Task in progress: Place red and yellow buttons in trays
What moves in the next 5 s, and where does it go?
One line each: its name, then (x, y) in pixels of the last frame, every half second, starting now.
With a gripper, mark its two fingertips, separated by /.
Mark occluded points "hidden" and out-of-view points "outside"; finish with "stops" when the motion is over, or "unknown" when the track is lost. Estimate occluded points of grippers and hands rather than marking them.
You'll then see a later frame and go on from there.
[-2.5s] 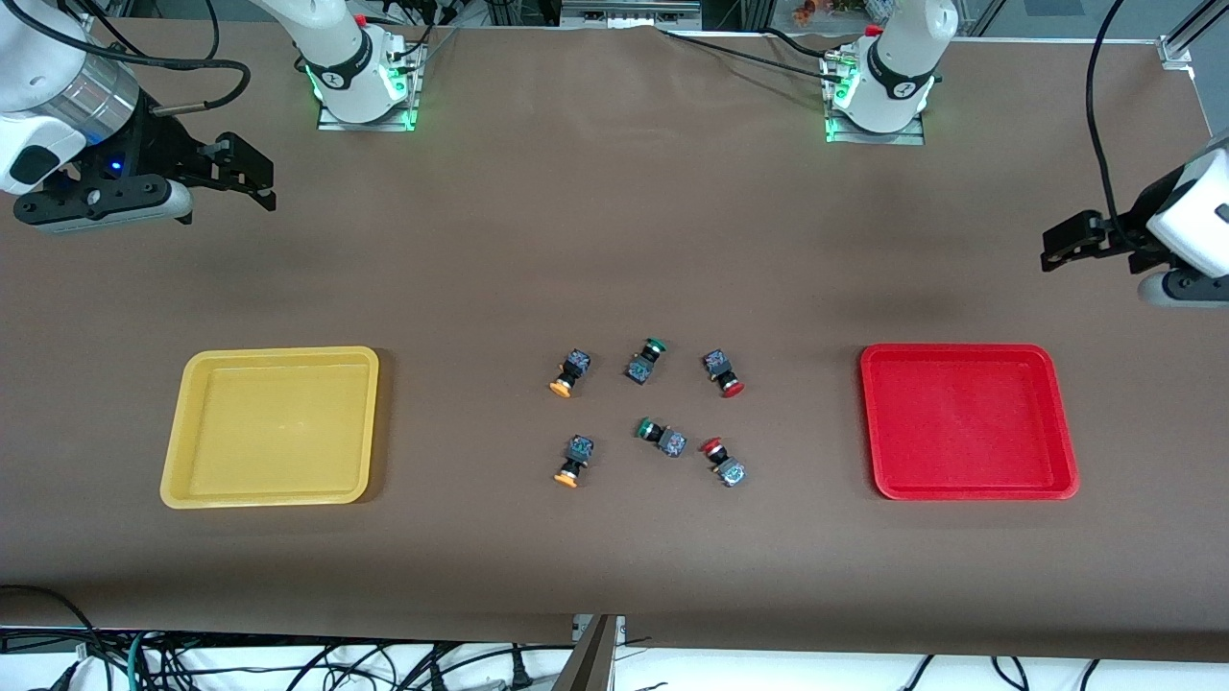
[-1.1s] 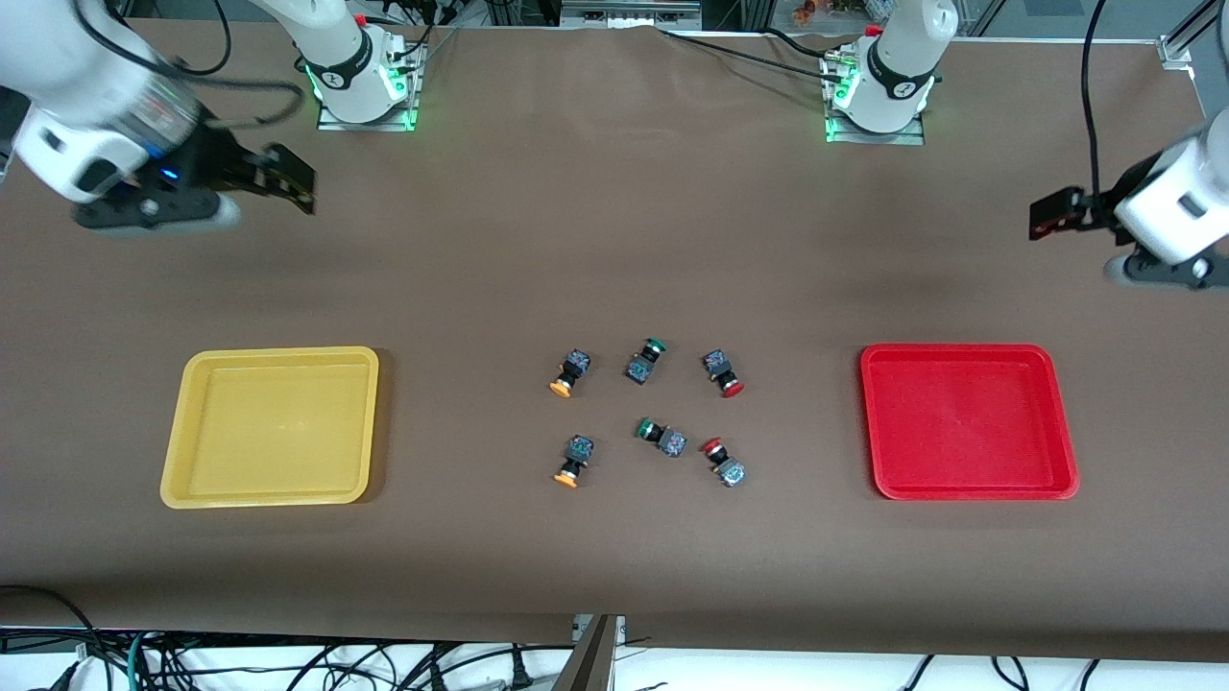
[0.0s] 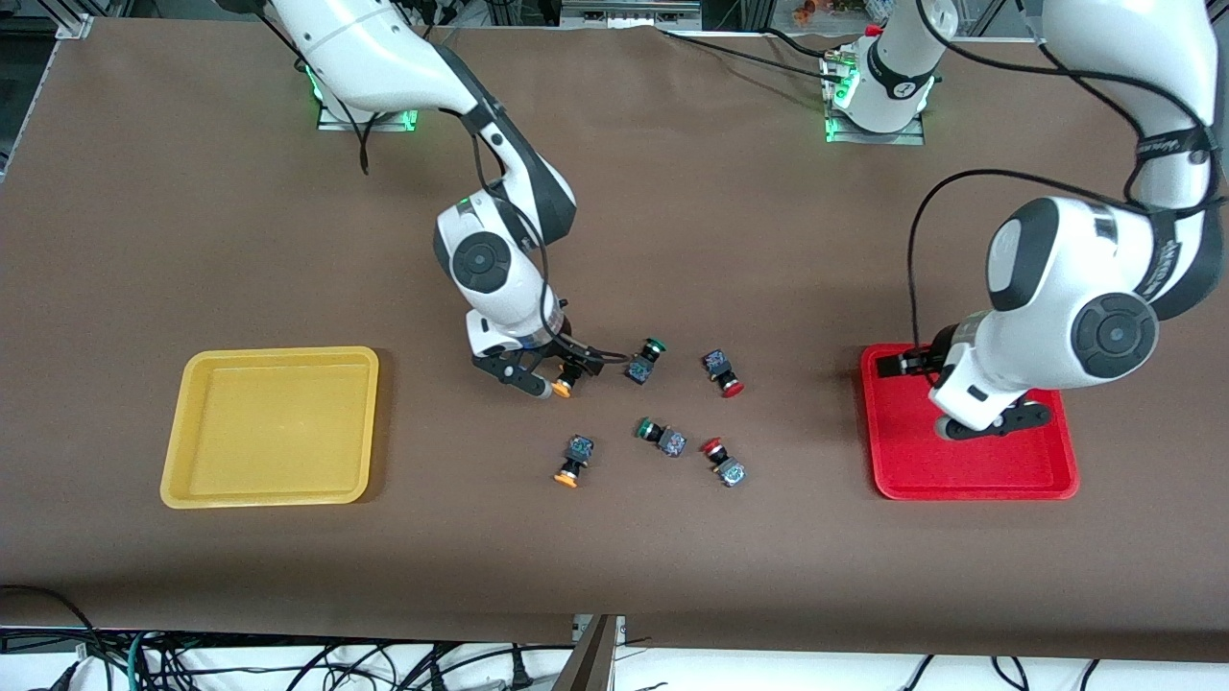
yellow push button: (570, 372) (570, 372) (570, 372) hidden (300, 420) (319, 426) stops
red push button: (722, 372) (722, 372) (722, 372) hidden hidden hidden hidden hidden hidden (924, 405) hidden
robot's left gripper: (882, 367)/(941, 356) (768, 387)/(816, 360) (736, 392)/(778, 362) (693, 376)/(731, 346) (702, 369)/(721, 353) (729, 384)/(745, 369) (838, 388)/(859, 377) (921, 389)/(946, 386) (916, 389)/(949, 388) (914, 411)/(971, 410) (888, 455)/(949, 450)
robot's right gripper: (546, 350)/(590, 371) (567, 356)/(602, 373) (574, 362)/(592, 371) (475, 358)/(499, 365) (300, 391)/(325, 390) (309, 410)/(333, 408) (318, 410)/(358, 410) (478, 405)/(515, 417) (556, 424)/(588, 443) (572, 436)/(603, 455) (567, 438)/(598, 455)

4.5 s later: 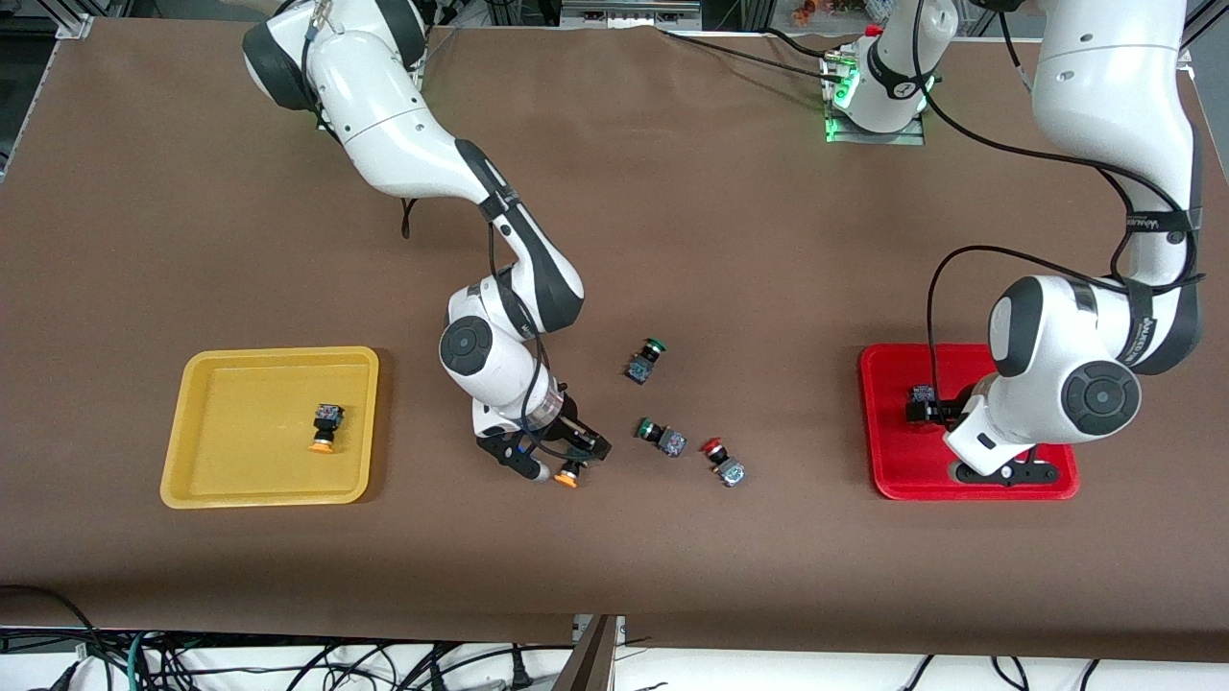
yellow push button: (574, 461) (572, 461) (570, 461) (547, 459) (460, 454) (354, 443) (287, 432) (270, 432) stops
red push button: (724, 463) (724, 463) (724, 463) (724, 463) (724, 463) (726, 462) (740, 460) (800, 452) (882, 437) (965, 422) (988, 419)
robot's left gripper: (915, 414)/(972, 413) (881, 461)/(942, 453) (783, 473)/(827, 444) (740, 484)/(778, 455) (711, 475)/(750, 450) (714, 475)/(741, 456) (720, 473)/(737, 462) (796, 458)/(818, 448) (879, 430)/(905, 427) (962, 421)/(988, 426) (968, 419)/(992, 427)
robot's right gripper: (571, 437)/(602, 455) (566, 438)/(598, 455) (571, 443)/(590, 453) (556, 437)/(577, 446) (448, 430)/(473, 435) (332, 424)/(357, 423) (265, 421)/(290, 417) (261, 419)/(284, 416) (264, 421)/(313, 416) (269, 382)/(327, 378) (203, 303)/(271, 296)

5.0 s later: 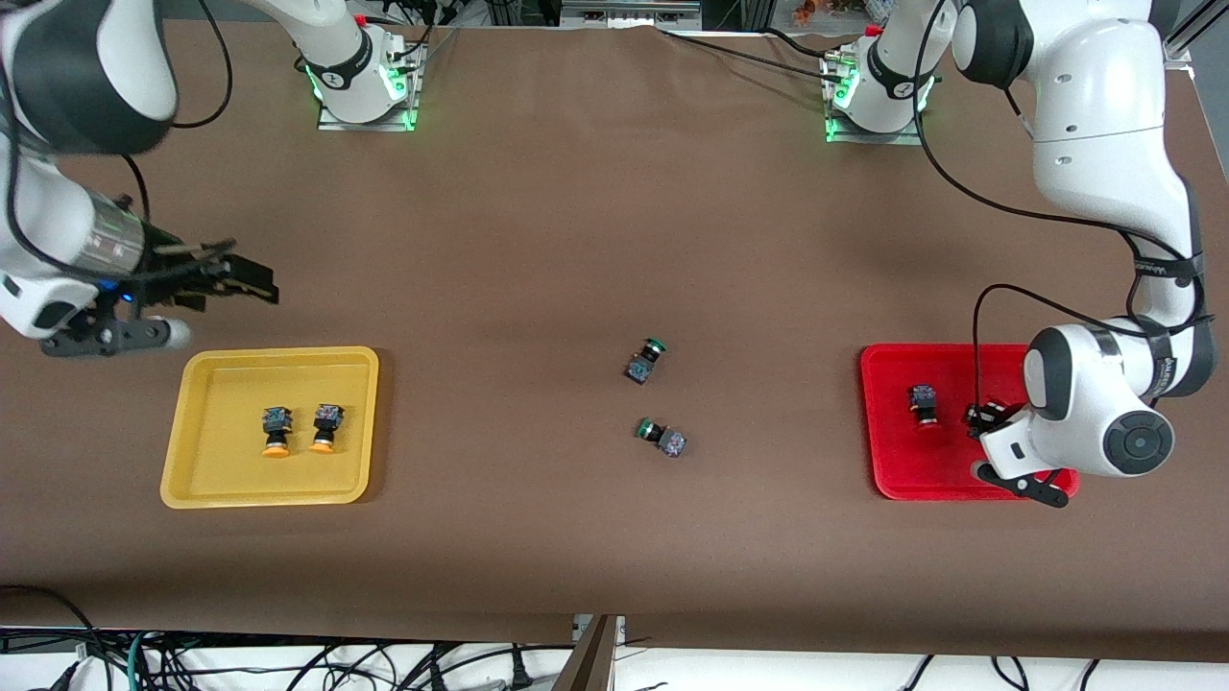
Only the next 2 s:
robot's left gripper: (969, 419)/(993, 427) (953, 419)/(995, 434) (991, 397)/(1049, 419) (1020, 302)/(1098, 325) (1041, 286)/(1128, 291)
robot's right gripper: (206, 307)/(273, 300) (168, 247)/(239, 236) (178, 239)/(251, 231) (177, 230)/(251, 221) (179, 231)/(254, 221)

